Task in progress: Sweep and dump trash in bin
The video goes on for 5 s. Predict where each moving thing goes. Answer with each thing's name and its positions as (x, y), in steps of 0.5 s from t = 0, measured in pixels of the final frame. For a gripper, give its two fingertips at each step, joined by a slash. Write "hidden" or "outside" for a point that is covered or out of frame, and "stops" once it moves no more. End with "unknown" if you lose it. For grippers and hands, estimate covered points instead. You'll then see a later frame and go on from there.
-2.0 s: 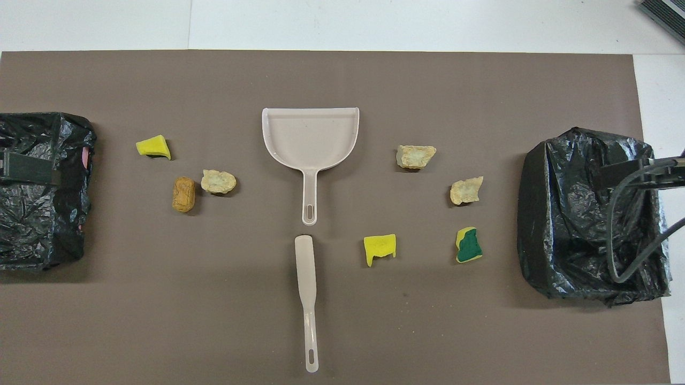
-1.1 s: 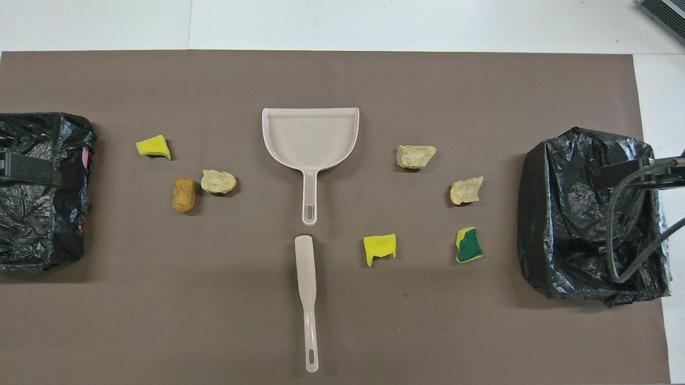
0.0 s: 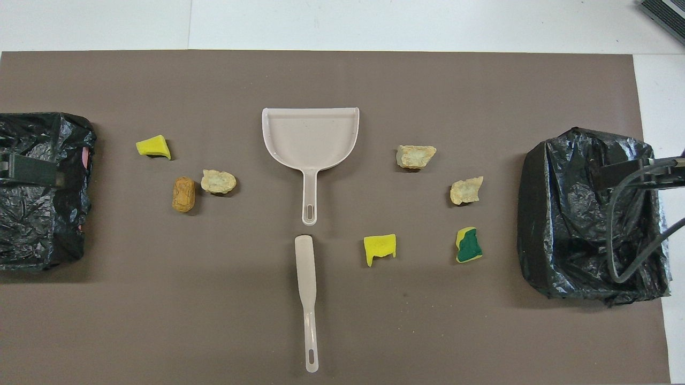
beige hand brush: (307, 302) (307, 302) (307, 302) (307, 302) (307, 302) (307, 302) (307, 302) (307, 302) (307, 302) (300, 302) (266, 293)
robot's left gripper: (55, 180)/outside (58, 181)/outside (108, 226)/(49, 225) (218, 246)/(165, 245) (305, 294)/(258, 294) (331, 320)/(289, 323) (334, 319)/(292, 322) (330, 321)/(290, 323) (330, 324)/(293, 326) (311, 326)/(300, 326) (280, 310)/(268, 310)
robot's right gripper: (664, 181)/(602, 182) (664, 181)/(602, 182) (664, 181)/(602, 182) (664, 181)/(603, 182) (668, 183)/(607, 183) (644, 190)/(585, 192) (576, 179)/(523, 186) (516, 170)/(467, 177) (496, 172)/(447, 179) (496, 173)/(447, 179) (480, 170)/(432, 176)

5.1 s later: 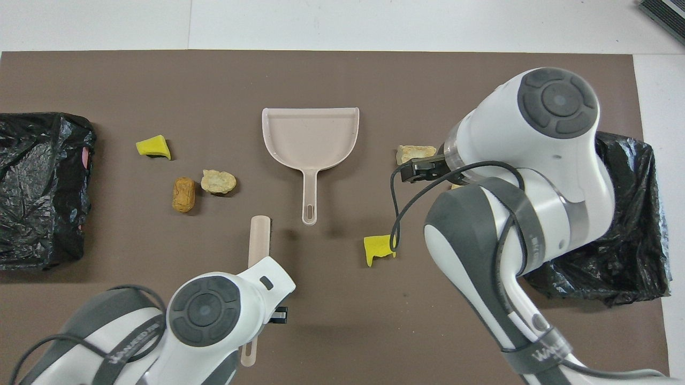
beige dustpan: (310, 152) (310, 152) (310, 152) (310, 152) (311, 149) (318, 141) (344, 133) (343, 161) (339, 190) (337, 194) (335, 194)
beige hand brush: (255, 290) (176, 277) (124, 245) (91, 211) (77, 177) (84, 169) (87, 158) (103, 156) (131, 164) (161, 181) (191, 195)
yellow sponge wedge with green backing: (154, 147) (154, 147) (154, 147) (154, 147) (154, 147) (154, 147) (154, 147) (154, 147) (166, 148) (189, 154) (216, 162)
brown nugget: (184, 195) (184, 195) (184, 195) (184, 195) (184, 195) (184, 195) (184, 195) (184, 195) (184, 195) (188, 196) (202, 208)
robot's left gripper: (264, 313)/(251, 313) (173, 312)/(158, 311) (130, 277)/(116, 277) (94, 241)/(80, 242) (88, 204)/(75, 206) (94, 202)/(81, 203) (97, 188)/(85, 190) (114, 183)/(102, 184) (142, 188)/(131, 188) (168, 208)/(157, 208) (187, 218)/(176, 218)
robot's right gripper: (464, 170)/(416, 175) (404, 172)/(360, 174) (346, 187)/(304, 188) (324, 188)/(291, 190) (314, 192)/(301, 193) (343, 178)/(328, 182) (394, 161)/(382, 170) (396, 171)/(392, 185) (391, 182)/(391, 196) stops

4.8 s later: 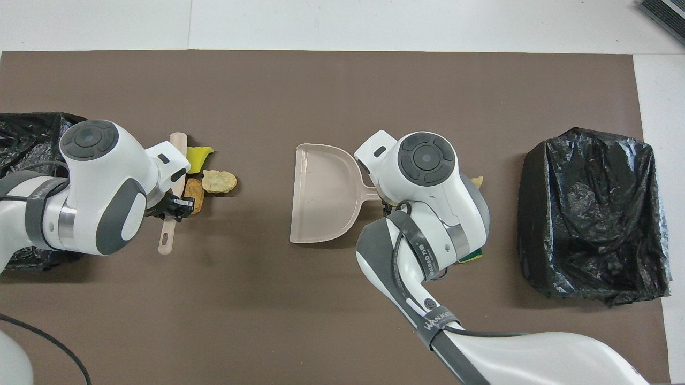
beige dustpan: (335, 194) (334, 194) (324, 195) (323, 195) (323, 195) (325, 206) (323, 211) (326, 213) (356, 201) (414, 177) (501, 172)
beige hand brush: (173, 191) (213, 200) (255, 213) (208, 216) (157, 254) (188, 254) (246, 244) (277, 244) (264, 242) (265, 277) (278, 293)
yellow sponge wedge with green backing: (198, 158) (239, 166) (281, 175) (302, 185) (304, 186) (305, 197) (303, 204) (333, 204) (363, 192) (421, 172) (507, 167)
brown nugget: (193, 197) (214, 222) hidden (214, 216) (214, 216) (214, 216) (264, 207) (301, 201) (330, 189) (385, 163) (468, 157)
bread piece with striped crust: (218, 182) (241, 191) (281, 204) (301, 213) (303, 214) (306, 226) (305, 231) (314, 233) (343, 222) (394, 201) (476, 197)
robot's left gripper: (179, 216)/(167, 216) (217, 224)/(206, 224) (262, 237)/(251, 237) (226, 236)/(214, 237) (166, 276)/(154, 282) (202, 274)/(191, 279) (260, 265)/(250, 268) (289, 266)/(279, 269) (271, 260)/(260, 262) (275, 301)/(262, 302) (288, 317)/(276, 318)
robot's right gripper: (389, 185)/(389, 199) (388, 184)/(387, 198) (378, 186)/(378, 200) (378, 186)/(378, 200) (378, 186)/(378, 200) (379, 191)/(380, 205) (378, 195)/(379, 209) (381, 196)/(383, 209) (409, 185)/(411, 199) (480, 167)/(480, 182) (575, 162)/(575, 179)

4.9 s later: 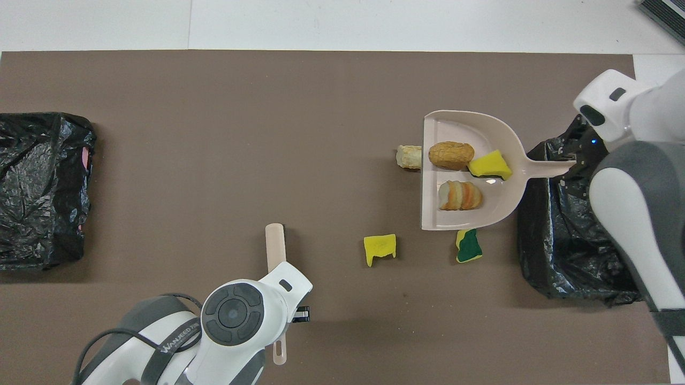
beige dustpan: (483, 170) (596, 184) (666, 208) (670, 217) (667, 219) (660, 208) (662, 202) (662, 198) (660, 190) (626, 173) (557, 153)
beige hand brush: (277, 292) (284, 298) (285, 298) (290, 301) stops
yellow sponge wedge with green backing: (490, 165) (601, 180) (669, 201) (671, 208) (661, 209) (637, 198) (611, 195) (606, 197) (610, 196) hidden (611, 196)
brown nugget: (451, 155) (559, 168) (627, 191) (592, 198) (574, 202) (574, 202) (574, 202) (574, 202) (574, 202) hidden (574, 202)
bread piece with striped crust: (459, 196) (565, 207) (627, 224) (591, 230) (573, 232) stops
robot's left gripper: (286, 315)/(275, 316) (293, 321)/(281, 322) (294, 320)/(279, 321) (300, 304)/(259, 308) (263, 243)/(222, 255) (201, 218)/(159, 229) (133, 213)/(86, 221) (93, 201)/(36, 209) (77, 208)/(16, 215) (68, 211)/(5, 219) (68, 211)/(4, 219)
robot's right gripper: (559, 161)/(560, 178) (683, 175)/(684, 193) outside outside outside outside outside outside outside outside (640, 191)/(625, 205)

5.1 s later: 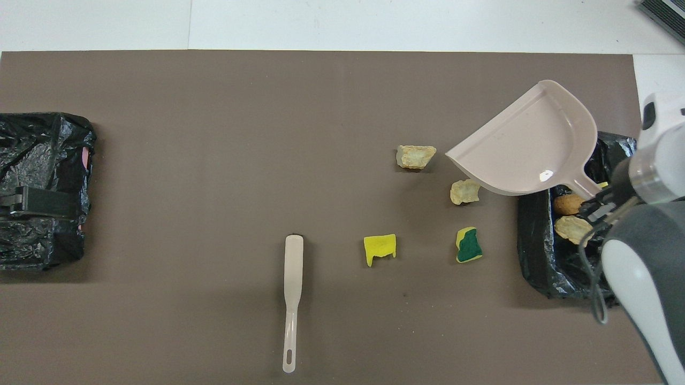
beige dustpan: (536, 148) (460, 135) (380, 125) (320, 127) (303, 144) stops
robot's right gripper: (603, 194)/(587, 206) (493, 187)/(476, 192) (397, 177)/(380, 179) (326, 176)/(311, 176) (312, 187)/(299, 187) (321, 179)/(281, 180) (341, 200)/(296, 201) (337, 264)/(291, 263) (326, 308)/(283, 306) (319, 324)/(281, 322) (309, 323)/(282, 322)

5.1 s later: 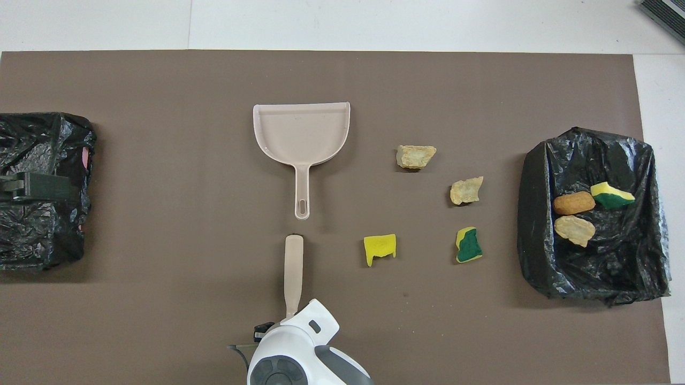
beige dustpan: (302, 148) (302, 148) (302, 148) (302, 148) (302, 148) (302, 148) (301, 147) (298, 143) (293, 137) (256, 159) (223, 179)
beige hand brush: (292, 302) (309, 301) (367, 286) hidden hidden (494, 246) (477, 248) (451, 242) (410, 240) (412, 230) (422, 217)
pale bread chunk: (415, 156) (415, 156) (415, 156) (415, 156) (415, 156) (415, 156) (415, 156) (415, 156) (403, 140) stops
small pale bread chunk: (466, 190) (466, 190) (466, 190) (466, 190) (466, 190) (465, 190) (459, 187) (436, 178) (402, 168) (393, 167) (387, 167)
notched yellow sponge piece: (380, 248) (380, 248) (380, 248) (380, 248) (380, 248) (380, 248) (380, 248) (380, 248) (367, 251) (347, 255) (336, 257)
green and yellow sponge piece: (468, 245) (468, 245) (468, 245) hidden hidden (467, 245) (458, 244) (434, 242) (391, 242) (394, 234) (402, 228)
robot's left gripper: (69, 194)/(7, 202) (72, 184)/(10, 192) (134, 160)/(78, 166) (245, 162)/(195, 164) (312, 179)/(271, 180) (318, 192)/(279, 192) (317, 196)/(288, 195) (302, 186)/(289, 186) (284, 184)/(271, 181) (225, 195)/(215, 186) (158, 204)/(154, 191)
robot's right gripper: (304, 323)/(287, 322) (315, 322)/(303, 321) (369, 310)/(356, 308) (431, 291)/(418, 288) (482, 276)/(469, 274) (508, 268)/(496, 266) (487, 270)/(476, 268) (458, 264)/(447, 262) (417, 262)/(407, 261) (396, 266)/(385, 266) (442, 234)/(431, 237)

